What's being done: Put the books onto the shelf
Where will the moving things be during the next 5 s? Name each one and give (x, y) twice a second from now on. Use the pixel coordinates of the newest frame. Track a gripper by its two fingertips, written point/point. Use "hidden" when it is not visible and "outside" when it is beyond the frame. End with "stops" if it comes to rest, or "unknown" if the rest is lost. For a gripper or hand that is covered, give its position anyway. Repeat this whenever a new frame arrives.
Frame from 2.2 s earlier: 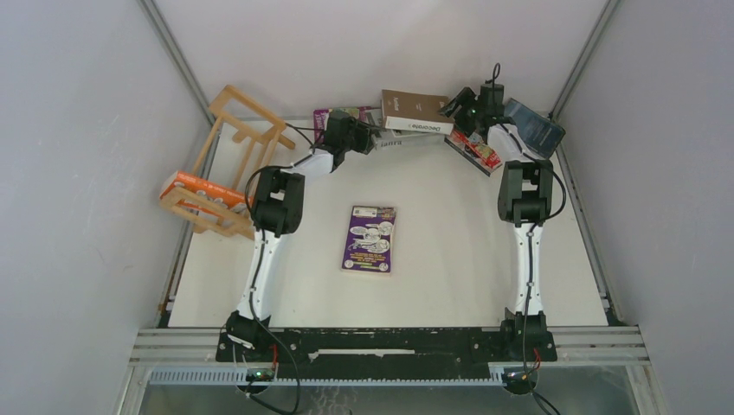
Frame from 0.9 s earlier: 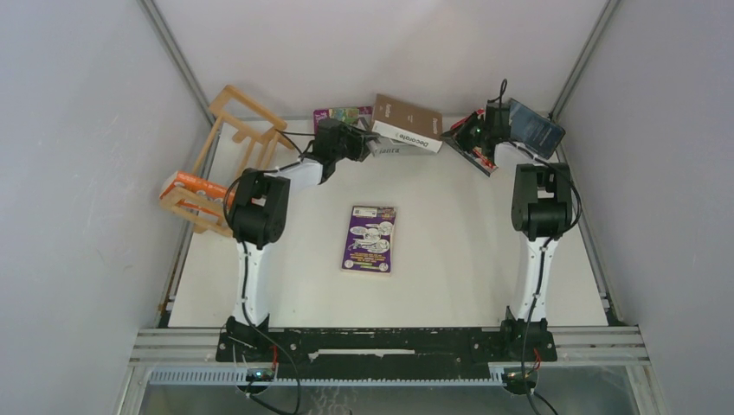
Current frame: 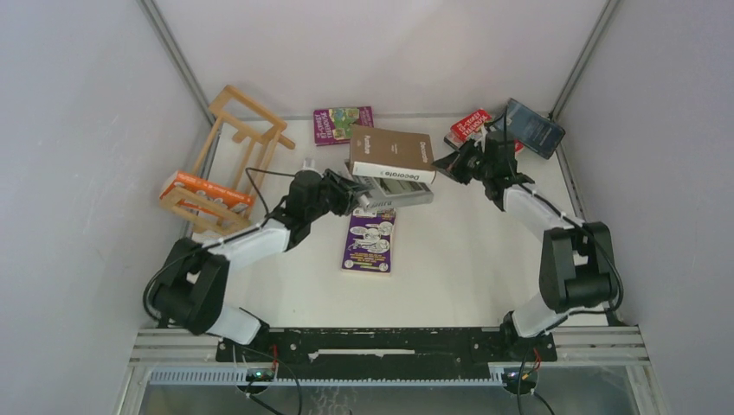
brown Decorate book: (392, 154) (395, 167) (404, 194) (424, 211) (434, 213) stops
grey ianra book: (388, 186) (372, 200) (359, 227) (353, 228) (349, 219) (343, 218) (341, 199) (337, 185) (317, 166) (291, 146) (272, 121)
robot's left gripper: (367, 194)/(370, 187) (349, 210)/(353, 204) (335, 236)/(340, 230) (329, 235)/(335, 230) (324, 223)/(331, 218) (319, 221)/(326, 217) (317, 202)/(324, 198) (314, 185)/(321, 181) (293, 164)/(299, 159) (264, 142)/(268, 136) (247, 115)/(249, 109)
robot's right gripper: (433, 164)/(433, 164) (438, 185)/(438, 185) (446, 206)/(446, 206) (463, 219)/(463, 219) (473, 227)/(473, 227) (472, 222)/(487, 238) (453, 201)/(477, 212) (399, 207)/(428, 200) (370, 208)/(397, 191) (350, 201)/(376, 182) (368, 215)/(392, 197)

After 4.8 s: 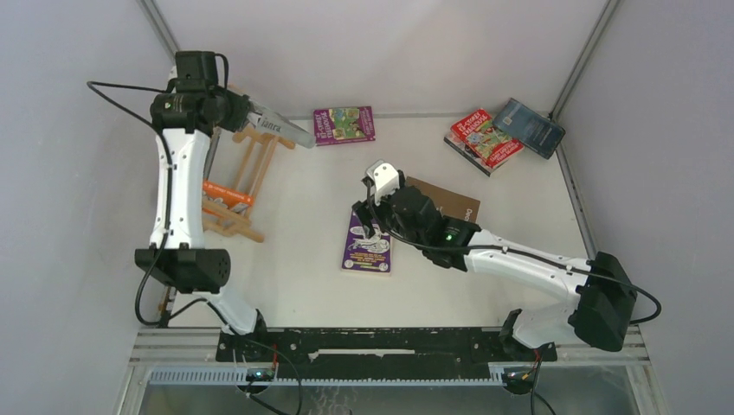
grey ianra book: (275, 122) (266, 119) (265, 121) (263, 123) (255, 139) (245, 160) (219, 163) stops
robot's left gripper: (249, 116)/(251, 111) (240, 115)/(241, 107) (239, 119)/(240, 110) (238, 122)/(239, 109) (234, 125)/(234, 109) (229, 122)/(229, 98) (230, 118)/(230, 94) (250, 111)/(255, 88) (263, 130)/(274, 108) (259, 162)/(272, 140) (247, 197)/(261, 178)
robot's right gripper: (359, 211)/(384, 192) (383, 212)/(408, 196) (386, 214)/(411, 199) (386, 214)/(411, 201) (386, 217)/(411, 204) (386, 218)/(410, 206) (386, 215)/(410, 203) (386, 211)/(410, 199) (362, 186)/(384, 177) (306, 168)/(325, 166) (265, 183)/(282, 189)

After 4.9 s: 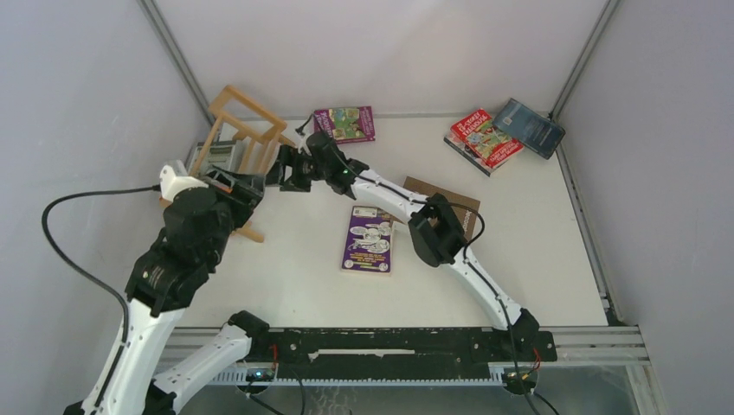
wooden book shelf: (231, 165) (231, 165) (231, 165) (231, 165) (231, 165) (231, 165) (231, 165) (233, 165) (252, 164) (271, 159) (288, 149)
orange book: (208, 196) (208, 196) (208, 196) (208, 196) (208, 196) (208, 196) (208, 196) (211, 196) (232, 195) (254, 190) (273, 178)
magenta and green book: (344, 125) (344, 125) (344, 125) (344, 125) (344, 125) (344, 125) (344, 125) (344, 125) (345, 125) (357, 123) (378, 121)
robot's left gripper: (248, 194)/(262, 175) (254, 205)/(270, 188) (248, 206)/(264, 188) (242, 200)/(253, 180) (230, 184)/(236, 165) (222, 186)/(226, 165) (221, 185)/(225, 163) (224, 186)/(226, 164) (222, 186)/(224, 162) (230, 178)/(234, 153) (230, 162)/(232, 134)
robot's right gripper: (264, 181)/(282, 186) (268, 187)/(283, 197) (281, 209)/(299, 208) (262, 235)/(275, 219) (248, 230)/(259, 212) (240, 228)/(249, 212) (242, 222)/(242, 221) (249, 219)/(249, 219) (270, 216)/(270, 216) (292, 211)/(292, 211) (314, 196)/(314, 196)

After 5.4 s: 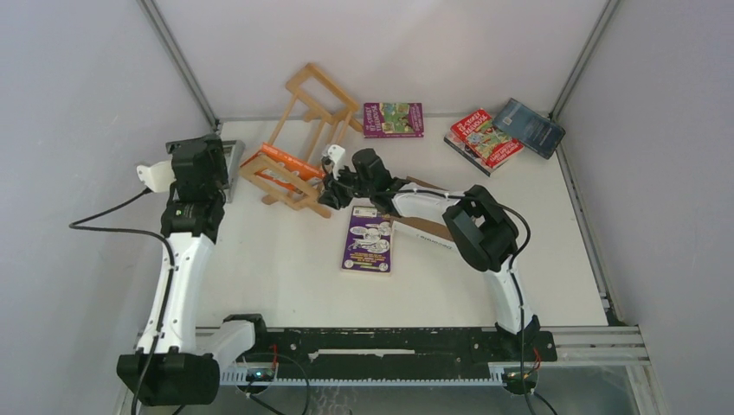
grey ianra book: (213, 171) (213, 171) (213, 171) (213, 171) (213, 171) (213, 169) (213, 164) (213, 162) (214, 158) (215, 151) (218, 142)
robot's left gripper: (217, 163)/(212, 135) (209, 178)/(199, 152) (212, 194)/(202, 171) (220, 214)/(213, 192) (215, 207)/(209, 186) (213, 200)/(209, 182) (213, 195)/(210, 180) (214, 188)/(212, 174) (214, 186)/(214, 172) (215, 177)/(214, 170) (220, 164)/(220, 162)
robot's right gripper: (321, 197)/(325, 191) (327, 198)/(345, 181) (329, 191)/(348, 177) (334, 188)/(352, 175) (332, 189)/(350, 176) (332, 192)/(350, 179) stops

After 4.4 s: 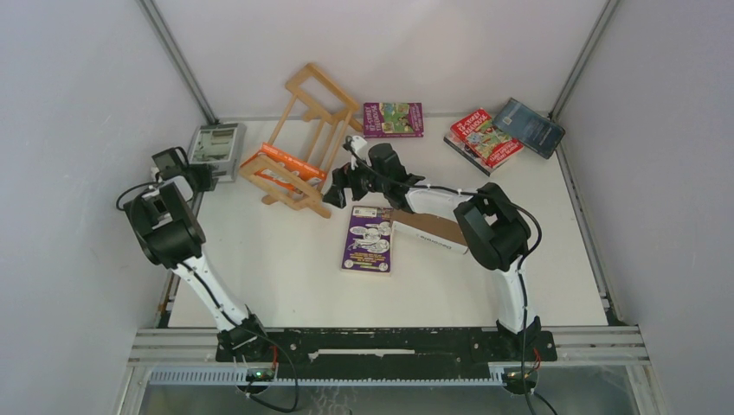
grey ianra book: (214, 152) (218, 143) (219, 140) (218, 140) (216, 137) (221, 146) (222, 149) (222, 149) (222, 148) (224, 144) (225, 141)
robot's left gripper: (214, 178)/(214, 170) (220, 165)/(219, 163) (223, 161)/(223, 160) (224, 159)/(224, 159) (205, 142)/(205, 142) (200, 132)/(200, 132) (202, 149)/(201, 136) (205, 178)/(203, 164) (208, 173)/(205, 160) (212, 170)/(210, 158) (215, 164)/(214, 155)
robot's right gripper: (324, 198)/(341, 185) (329, 196)/(346, 183) (332, 194)/(350, 181) (333, 195)/(350, 183) (334, 196)/(351, 184) (334, 186)/(352, 173) (334, 184)/(353, 171) (333, 183)/(352, 170) (338, 185)/(356, 173) (335, 183)/(353, 172) (334, 180)/(351, 169)

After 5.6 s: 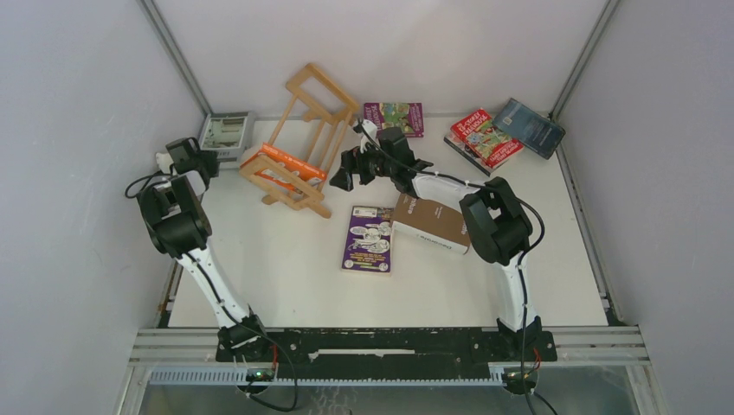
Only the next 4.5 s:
robot's left gripper: (215, 161)/(215, 152) (214, 161)/(214, 156) (215, 161)/(215, 161) (217, 159)/(217, 159) (199, 137)/(199, 137) (198, 148)/(198, 148) (207, 180)/(205, 167) (204, 178)/(200, 162) (203, 198)/(202, 178) (200, 198)/(199, 178)

